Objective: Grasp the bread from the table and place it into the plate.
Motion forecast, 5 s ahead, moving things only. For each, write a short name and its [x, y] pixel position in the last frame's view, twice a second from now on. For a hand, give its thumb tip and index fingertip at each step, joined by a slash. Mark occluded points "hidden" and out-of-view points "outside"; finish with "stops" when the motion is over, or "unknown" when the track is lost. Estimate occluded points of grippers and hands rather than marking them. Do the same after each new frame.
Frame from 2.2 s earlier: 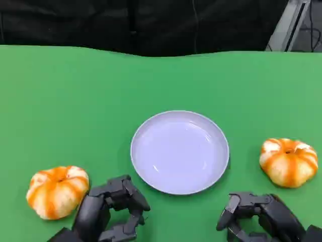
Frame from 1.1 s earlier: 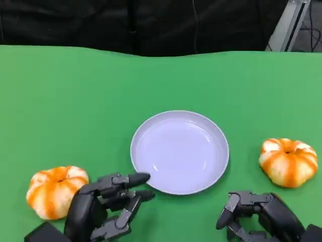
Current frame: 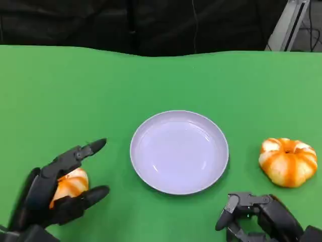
orange striped bread roll: [58, 192] [58, 192] [58, 192] [57, 191] [55, 190] [54, 189] [56, 191] [59, 190] [67, 186] [78, 177] [85, 169]
left robot hand: [108, 189]/[106, 141] [89, 199]/[85, 151] [79, 210]/[73, 166] [74, 209]/[73, 166] [70, 209]/[72, 165] [67, 209]/[72, 167] [71, 210]/[73, 176] [76, 209]/[76, 178] [83, 205]/[82, 175] [92, 198]/[92, 168] [99, 190]/[99, 160]

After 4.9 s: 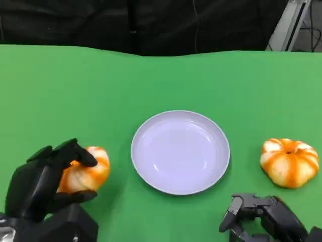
orange striped bread roll: [82, 172] [99, 153] [126, 138] [156, 139] [166, 145] [177, 151] [179, 155] [179, 159] [179, 162] stops
left robot hand: [96, 194]/[96, 164] [113, 176]/[114, 145] [139, 162]/[141, 132] [165, 162]/[170, 132] [172, 164]/[183, 132] [179, 165]/[195, 131] [169, 163]/[184, 117] [155, 159]/[166, 100] [141, 156]/[148, 83] [134, 172]/[135, 109] [127, 189]/[122, 135]
right robot hand: [232, 227]/[221, 230] [231, 227]/[220, 230] [230, 226]/[218, 229] [228, 226]/[216, 229] [226, 227]/[215, 230] stops

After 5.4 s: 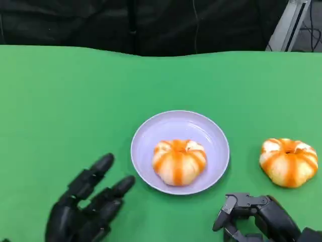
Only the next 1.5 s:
left robot hand: [121, 202]/[112, 156] [135, 197]/[129, 157] [136, 193]/[139, 168] [134, 194]/[144, 188]

